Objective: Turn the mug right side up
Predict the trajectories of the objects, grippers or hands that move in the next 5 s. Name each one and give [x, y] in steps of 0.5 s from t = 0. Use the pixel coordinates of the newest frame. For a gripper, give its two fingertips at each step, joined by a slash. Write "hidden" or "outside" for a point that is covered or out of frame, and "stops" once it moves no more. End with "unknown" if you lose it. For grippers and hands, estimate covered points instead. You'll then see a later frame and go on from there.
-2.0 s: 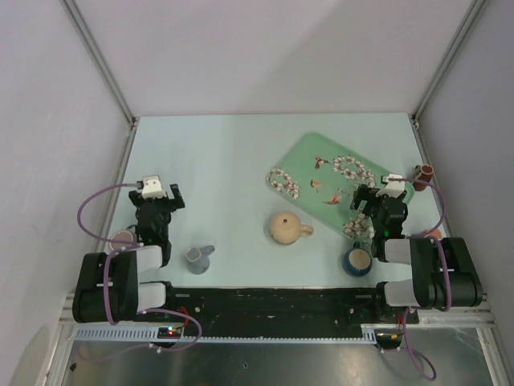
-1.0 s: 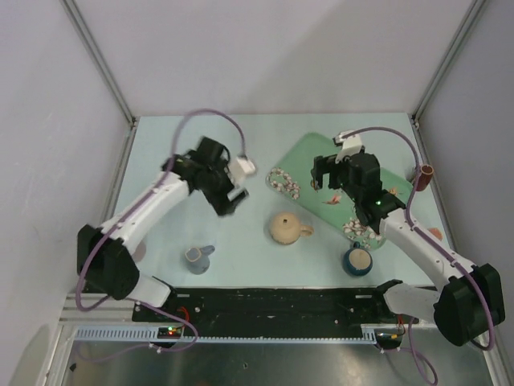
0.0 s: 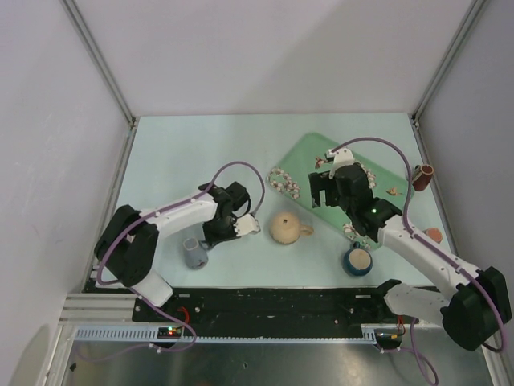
grey-blue mug: [195, 253] [226, 159] [237, 162] [254, 153] [350, 164] [387, 190] stops
mauve mug with black handle: [128, 245] [128, 245] [128, 245] [128, 245] [128, 245] hidden hidden hidden hidden hidden [153, 208]
robot's left gripper: [210, 245]/[210, 245] [235, 140]/[235, 140] [246, 141]/[246, 142] [218, 123]/[242, 138] [171, 150]/[197, 166] [127, 186]/[152, 199] [126, 220]/[149, 229] [136, 234]/[144, 237] [142, 237]/[154, 243] [139, 242]/[140, 243] [157, 192]/[158, 192]
robot's right gripper: [312, 191]/[340, 184] [279, 181]/[298, 174] [250, 166]/[255, 161] [256, 153]/[257, 153] [362, 169]/[362, 169] [376, 185]/[382, 186] [365, 185]/[391, 190] [359, 178]/[388, 182] [362, 174]/[391, 177] [360, 172]/[389, 174] [327, 160]/[355, 159]

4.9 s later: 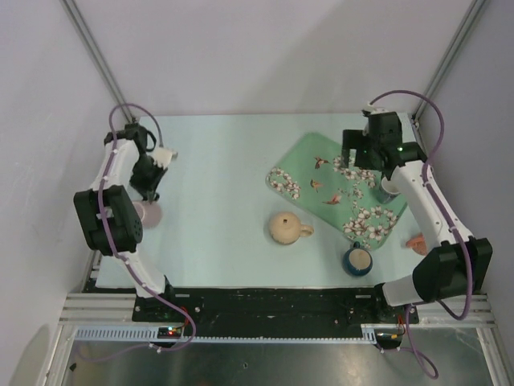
mauve mug with black handle: [145, 213] [201, 173] [219, 159] [268, 155] [362, 167] [359, 168] [359, 168] [359, 168] [359, 168] [359, 168] hidden
round beige mug: [288, 228] [288, 228] [288, 228] [288, 228] [288, 228] [288, 228] [288, 228] [288, 228] [284, 229] [277, 221] [257, 159]
robot's left gripper: [151, 201]/[152, 201] [203, 155]/[203, 156] [220, 146]/[220, 146] [190, 123]/[213, 134] [180, 149]/[204, 158] [189, 149]/[212, 162] [274, 178]/[280, 203] [323, 205]/[325, 228] [305, 230]/[305, 245] [297, 224]/[298, 227] [280, 136]/[282, 139]
robot's right gripper: [342, 162]/[371, 163] [237, 162]/[252, 157] [221, 160]/[225, 159] [258, 155]/[259, 155] [353, 164]/[354, 164] [347, 169]/[350, 169] [340, 153]/[367, 156] [368, 170]/[395, 181] [369, 178]/[397, 190] [365, 181]/[392, 192] [308, 177]/[328, 173]

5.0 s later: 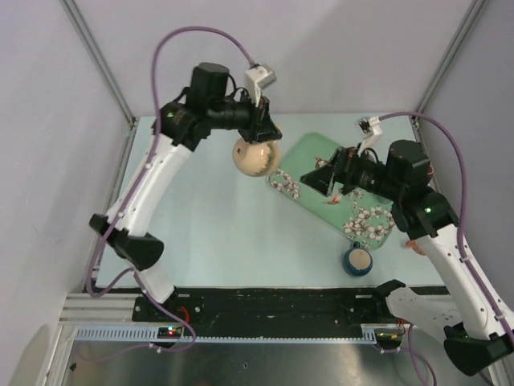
round beige mug: [256, 155] [254, 152] [270, 147] [308, 156] [320, 148] stops
robot's left gripper: [280, 133]/[282, 136] [280, 127]/[281, 129] [281, 111]/[286, 122] [210, 103]/[236, 113] [194, 134]/[220, 147] [194, 135]/[220, 147] [193, 134]/[220, 147] [192, 133]/[219, 146] [193, 141]/[219, 155] stops
robot's right gripper: [301, 176]/[319, 171] [265, 155]/[272, 157] [262, 146]/[262, 146] [294, 152]/[296, 152] [306, 151]/[308, 151] [309, 156]/[312, 156] [306, 148]/[329, 147] [377, 142]/[405, 154] [423, 163]/[444, 182] [412, 166]/[435, 181] [414, 179]/[428, 187]

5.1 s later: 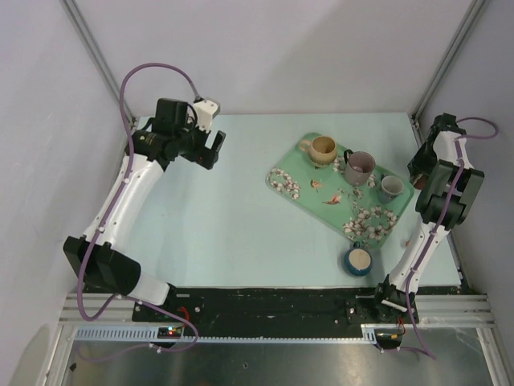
small brown striped mug: [422, 177] [425, 155] [379, 112] [313, 81] [289, 69] [282, 65] [280, 91] [285, 150] hidden hidden hidden
robot's left gripper: [192, 144]/[217, 158] [196, 145]/[220, 159] [237, 122]/[252, 137] [268, 90]/[276, 107] [273, 78]/[277, 92] [276, 82]/[277, 88] [274, 96]/[274, 97] [286, 166]/[287, 166] [289, 182]/[289, 182] [289, 184]/[290, 190] [293, 164]/[296, 187]
robot's right gripper: [414, 177]/[429, 185] [416, 154]/[432, 161] [365, 97]/[382, 104] [297, 86]/[305, 94] [280, 81]/[284, 87] [271, 77]/[272, 84] [284, 84]/[290, 98] [347, 132]/[369, 148] [357, 160]/[383, 175] [381, 168]/[409, 184] [424, 200]/[443, 226]

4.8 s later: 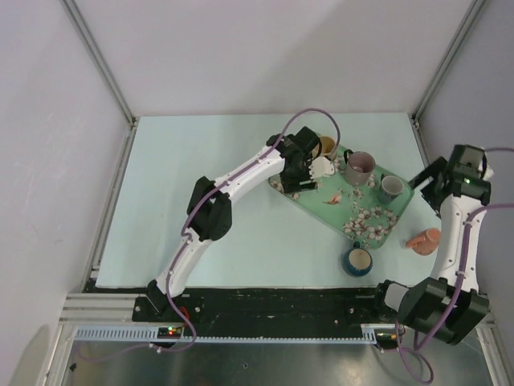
salmon-orange mug: [426, 241] [426, 241] [426, 241] [424, 239] [430, 216] [378, 154] [320, 129] [308, 125] [309, 145] [319, 177] [321, 191]
robot's left gripper: [290, 174]/[293, 193] [290, 135]/[298, 163] [267, 133]/[279, 158] [266, 134]/[279, 160] [269, 136]/[283, 160] [287, 129]/[296, 152] [293, 122]/[300, 141] [299, 134]/[299, 135] [298, 159]/[298, 160] [327, 192]/[327, 193] [316, 204]/[316, 206]
robot's right gripper: [415, 189]/[438, 213] [433, 218]/[448, 246] [425, 226]/[438, 252] [423, 232]/[430, 245] [428, 210]/[440, 226] [377, 152]/[396, 158] [311, 134]/[321, 131] [301, 127]/[307, 121] [351, 136]/[374, 151] [386, 193]/[410, 215] [388, 198]/[412, 220]

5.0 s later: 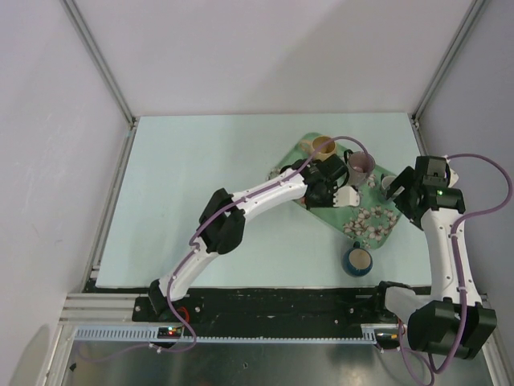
dark blue mug: [357, 261] [357, 261] [357, 261] [356, 261] [343, 261] [320, 260] [319, 260] [319, 260] [308, 243] [295, 190] [309, 160]
robot's left gripper: [315, 205]/[315, 207] [320, 184]/[318, 205] [323, 178]/[321, 202] [283, 141]/[291, 168] [236, 171]/[247, 196] [221, 171]/[235, 197] [218, 175]/[232, 201] [216, 175]/[231, 200] [218, 177]/[233, 200] [242, 148]/[250, 173] [275, 147]/[276, 176]
robot's right gripper: [388, 199]/[412, 220] [387, 198]/[411, 219] [385, 202]/[409, 222] [356, 226]/[382, 242] [331, 254]/[358, 264] [306, 257]/[335, 259] [303, 246]/[328, 240] [313, 247]/[319, 244] [302, 229]/[304, 228] [299, 168]/[301, 167] [322, 138]/[323, 138]

